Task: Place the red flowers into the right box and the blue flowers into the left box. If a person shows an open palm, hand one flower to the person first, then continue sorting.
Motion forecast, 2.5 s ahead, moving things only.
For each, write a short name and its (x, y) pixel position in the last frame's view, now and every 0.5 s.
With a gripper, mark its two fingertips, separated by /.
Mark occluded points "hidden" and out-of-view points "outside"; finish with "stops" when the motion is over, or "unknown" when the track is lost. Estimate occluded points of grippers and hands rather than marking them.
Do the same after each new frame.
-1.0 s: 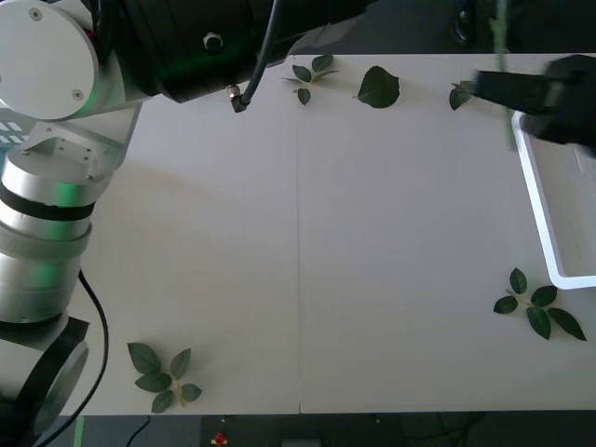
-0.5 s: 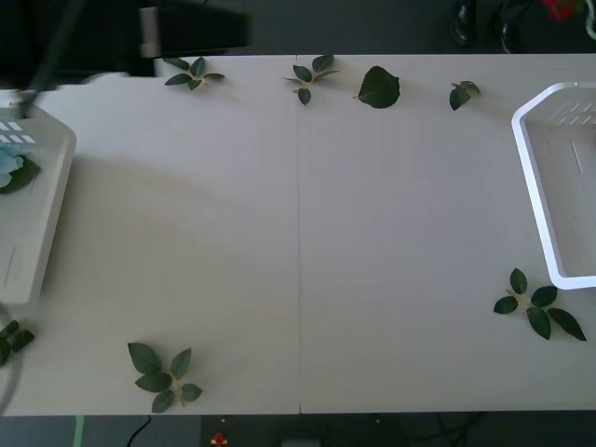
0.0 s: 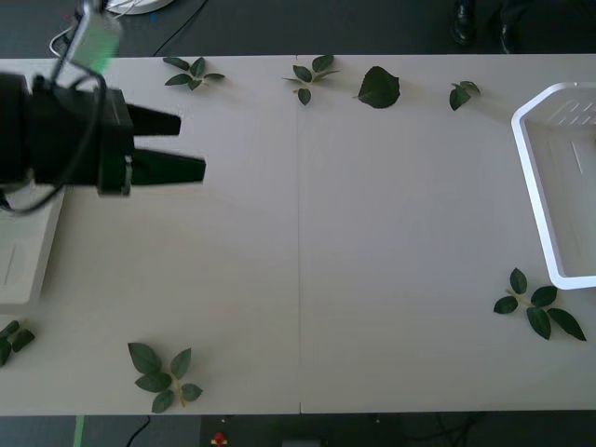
robot's left gripper: (198, 167)/(178, 127) (191, 207)/(173, 149) (185, 203)/(166, 150) stops
robot's right gripper: outside outside outside outside (527, 154)/(554, 139) (534, 203)/(522, 146)

